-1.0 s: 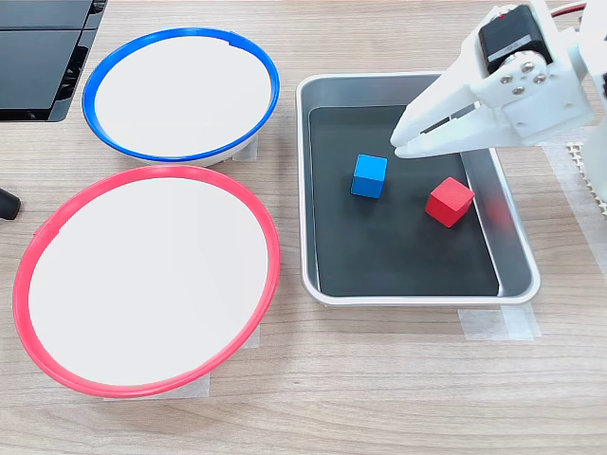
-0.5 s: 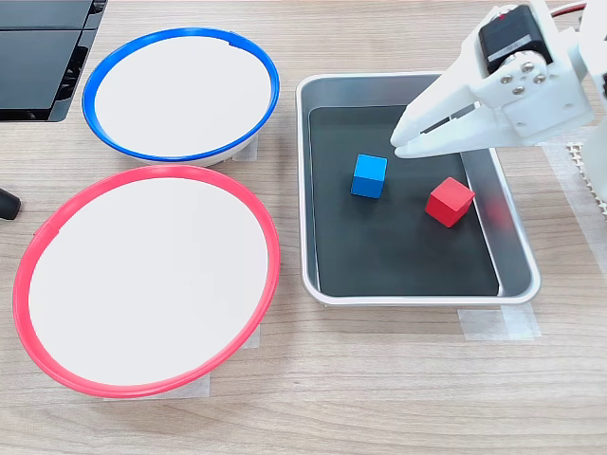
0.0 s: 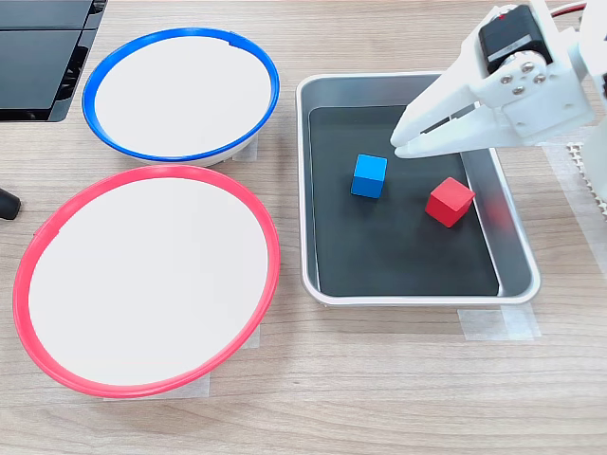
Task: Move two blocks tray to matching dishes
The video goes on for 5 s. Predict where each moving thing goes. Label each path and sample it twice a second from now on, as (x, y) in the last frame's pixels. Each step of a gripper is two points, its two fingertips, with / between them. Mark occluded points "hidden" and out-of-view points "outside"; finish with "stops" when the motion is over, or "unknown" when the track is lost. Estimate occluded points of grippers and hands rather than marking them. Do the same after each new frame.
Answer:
blue cube: (369, 176) (369, 176) (369, 173) (298, 133) (197, 96) (207, 124) (207, 124) (207, 124) (207, 124) (207, 124) hidden
red cube: (450, 202) (450, 202) (450, 202) (450, 202) (450, 202) (450, 202) (450, 202) (438, 201) (378, 197) (204, 227) (135, 303)
gripper: (407, 135)/(407, 135) (399, 106)/(398, 106) (374, 162)/(367, 195) (318, 131)/(313, 140) (206, 92)/(196, 99) (293, 78)/(293, 80) (452, 158)/(474, 182) (438, 191)/(467, 220) (426, 196)/(434, 205) (194, 212)/(187, 224) (169, 213)/(152, 228)

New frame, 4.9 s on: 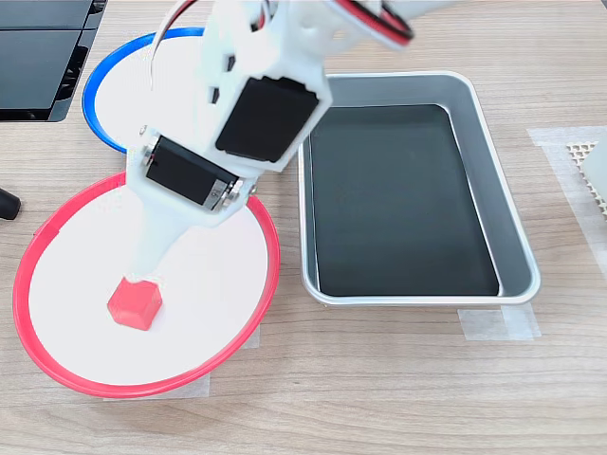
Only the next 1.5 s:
gripper: (162, 234)/(131, 272) (297, 92)/(297, 92) (398, 130)/(398, 130) (407, 135)/(406, 134)

